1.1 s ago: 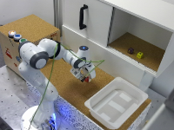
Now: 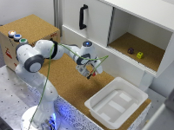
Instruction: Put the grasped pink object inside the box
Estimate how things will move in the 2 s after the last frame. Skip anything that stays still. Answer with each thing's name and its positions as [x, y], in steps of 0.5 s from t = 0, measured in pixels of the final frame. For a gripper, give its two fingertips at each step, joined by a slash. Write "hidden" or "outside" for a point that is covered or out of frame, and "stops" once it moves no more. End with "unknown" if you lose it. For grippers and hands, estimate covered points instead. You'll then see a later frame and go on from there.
small pink block: [94, 74] [101, 69] [107, 73] [114, 81] hidden
gripper: [96, 71]/[94, 69] [104, 67]/[102, 65] [111, 70]/[108, 68] [116, 81]/[113, 79] [119, 88]/[116, 85]

